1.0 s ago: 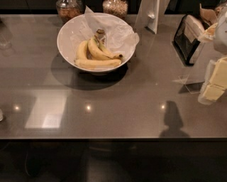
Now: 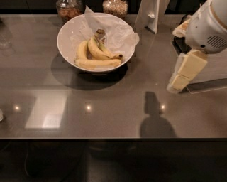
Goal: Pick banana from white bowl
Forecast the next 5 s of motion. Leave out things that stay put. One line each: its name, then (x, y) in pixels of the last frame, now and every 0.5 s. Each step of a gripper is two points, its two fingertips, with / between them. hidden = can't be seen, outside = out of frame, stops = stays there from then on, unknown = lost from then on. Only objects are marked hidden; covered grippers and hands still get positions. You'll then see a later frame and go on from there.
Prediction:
robot gripper with cream fingers: (174, 92)/(170, 88) (140, 75)/(138, 71) (112, 59)/(112, 57) (107, 57)/(108, 55) (103, 55)/(104, 53) (96, 49)/(99, 46) (97, 46)/(100, 41) (93, 51)/(99, 45) (90, 54)/(100, 47) (91, 55)/(100, 49) (92, 56)/(100, 49)

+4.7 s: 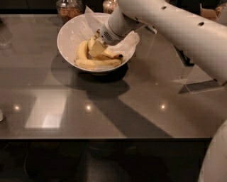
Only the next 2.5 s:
curved yellow banana: (98, 51) (98, 51) (99, 51) (98, 50) (96, 46) (94, 43)
robot gripper with cream fingers: (91, 56)/(100, 49) (92, 57)/(100, 50) (93, 57)/(100, 50) (93, 57)/(100, 50) (91, 54)/(98, 46) (90, 52)/(97, 43)

